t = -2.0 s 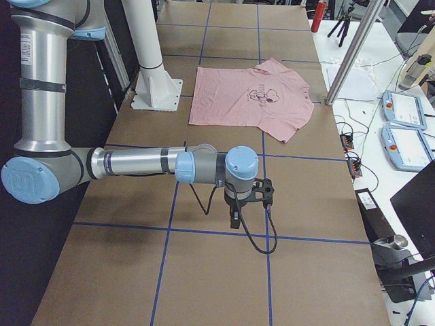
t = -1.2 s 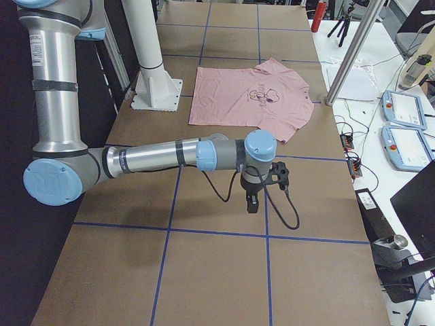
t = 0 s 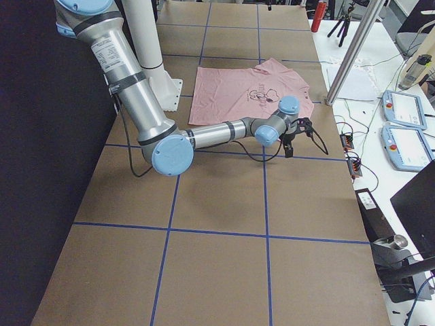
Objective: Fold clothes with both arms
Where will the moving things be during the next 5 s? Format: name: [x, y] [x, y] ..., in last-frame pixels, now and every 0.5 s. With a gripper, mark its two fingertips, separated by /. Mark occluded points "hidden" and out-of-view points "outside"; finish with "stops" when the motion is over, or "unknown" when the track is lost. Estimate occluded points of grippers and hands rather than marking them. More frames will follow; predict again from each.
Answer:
robot's left gripper: [274, 8]/[269, 13] [274, 8]/[270, 14] [274, 8]/[269, 14] [274, 8]/[269, 14] [273, 8]/[269, 14] [273, 8]/[269, 14] [273, 8]/[269, 14] [273, 8]/[269, 13] [275, 8]/[270, 13] [276, 21]/[275, 26] [275, 44]/[277, 50]
robot's right gripper: [283, 142]/[287, 157] [281, 134]/[285, 148] [282, 135]/[286, 147] [282, 138]/[285, 147] [284, 140]/[284, 141] [283, 127]/[283, 127] [278, 110]/[279, 110] [282, 105]/[282, 105] [279, 98]/[280, 104] [269, 86]/[269, 98] [267, 90]/[266, 103]

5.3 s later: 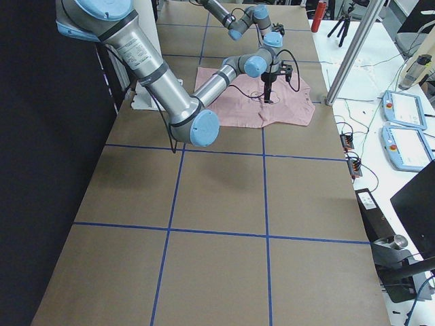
robot's left gripper: [272, 55]/[274, 62] [271, 60]/[274, 67] [272, 62]/[274, 66] [274, 63]/[274, 63] [275, 63]/[275, 63] [279, 80]/[279, 80] [278, 77]/[281, 81] [261, 62]/[264, 67] [245, 44]/[245, 49] [242, 42]/[242, 47] [242, 42]/[242, 47]
robot's right gripper: [267, 91]/[266, 103] [267, 90]/[266, 102] [266, 90]/[266, 102] [266, 90]/[265, 103] [266, 90]/[265, 103] [266, 90]/[265, 102] [265, 90]/[264, 102] [245, 94]/[242, 106] [210, 104]/[205, 116] [193, 113]/[189, 124] [193, 119]/[189, 129]

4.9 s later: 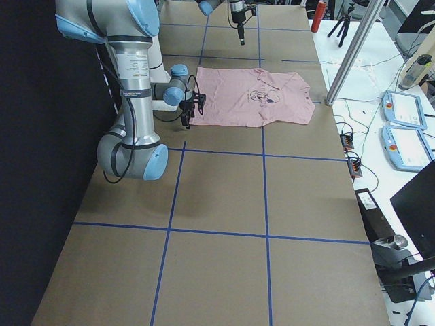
robot's left gripper: [242, 42]/[242, 47] [242, 42]/[242, 47] [242, 42]/[242, 47] [242, 43]/[242, 48] [227, 51]/[230, 57] [205, 64]/[210, 70] [196, 67]/[202, 74] [197, 68]/[201, 74] [197, 69]/[201, 74] [198, 72]/[199, 73] [198, 72]/[198, 72]
robot's right gripper: [193, 118]/[189, 129] [193, 120]/[189, 130] [192, 124]/[190, 127] [192, 122]/[192, 122] [196, 112]/[196, 113] [199, 109]/[199, 109] stops

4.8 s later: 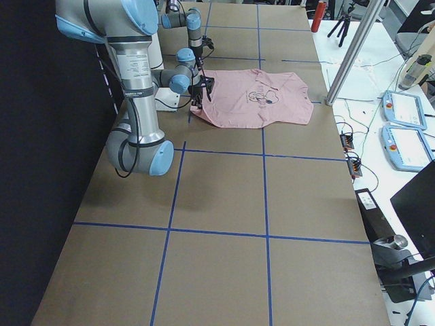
pink T-shirt: [250, 98] [250, 98] [249, 97] [243, 97] [235, 96] [229, 95] [239, 95] [248, 95] [252, 96] stops
robot's left gripper: [198, 72]/[199, 72] [197, 70]/[197, 70] [195, 67]/[195, 67] [193, 62]/[193, 62] [182, 49]/[182, 49] [191, 50]/[191, 50] [218, 51]/[218, 51] [244, 55]/[244, 55] [259, 60]/[259, 60] [262, 62]/[262, 63] [264, 63]/[264, 63]
robot's right gripper: [201, 109]/[201, 109] [201, 108]/[201, 108] [200, 105]/[200, 105] [190, 99]/[190, 100] [172, 95]/[172, 95] [199, 100]/[199, 100] [235, 104]/[235, 104] [259, 105]/[259, 105] [274, 109]/[274, 109] [283, 111]/[283, 112] [283, 109]/[283, 110]

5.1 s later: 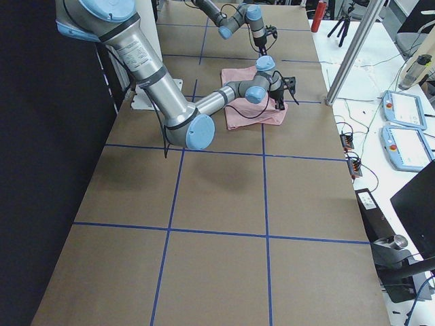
pink T-shirt: [255, 96] [255, 97] [255, 97] [255, 97] [255, 97] [254, 98] [253, 99] [252, 100] [233, 111] [224, 115] [218, 117]
robot's left gripper: [264, 63]/[264, 63] [265, 58]/[267, 63] [262, 49]/[265, 56] [260, 47]/[263, 53] [259, 47]/[262, 53] [258, 47]/[261, 53] [258, 47]/[261, 53] [258, 47]/[261, 53] [258, 45]/[261, 51] [254, 48]/[257, 54] [233, 63]/[239, 68]
robot's right gripper: [283, 109]/[283, 110] [280, 105]/[280, 113] [259, 105]/[258, 119] [238, 114]/[237, 126] [233, 119]/[232, 131] [233, 121]/[232, 130] [232, 126]/[232, 127] [227, 128]/[227, 128] [195, 134]/[195, 134] [162, 128]/[162, 129] [178, 111]/[174, 122]

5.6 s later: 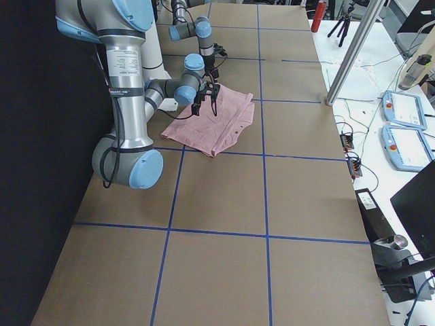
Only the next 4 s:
pink T-shirt: [211, 120] [211, 120] [211, 120] [214, 118] [226, 111] [238, 104] [249, 99] [255, 98] [255, 99]
robot's left gripper: [207, 78]/[214, 85] [206, 81]/[213, 87] [208, 82]/[214, 87] [212, 85]/[212, 85] [223, 79]/[223, 79] [249, 72]/[249, 73] [277, 72]/[277, 72] [290, 78]/[290, 78] [285, 75]/[289, 78]
robot's right gripper: [203, 102]/[198, 115] [206, 101]/[201, 115] [206, 101]/[201, 115] [207, 101]/[201, 115] [209, 101]/[203, 114] [213, 98]/[207, 112] [215, 98]/[210, 112] [217, 97]/[211, 111] [221, 98]/[215, 112]

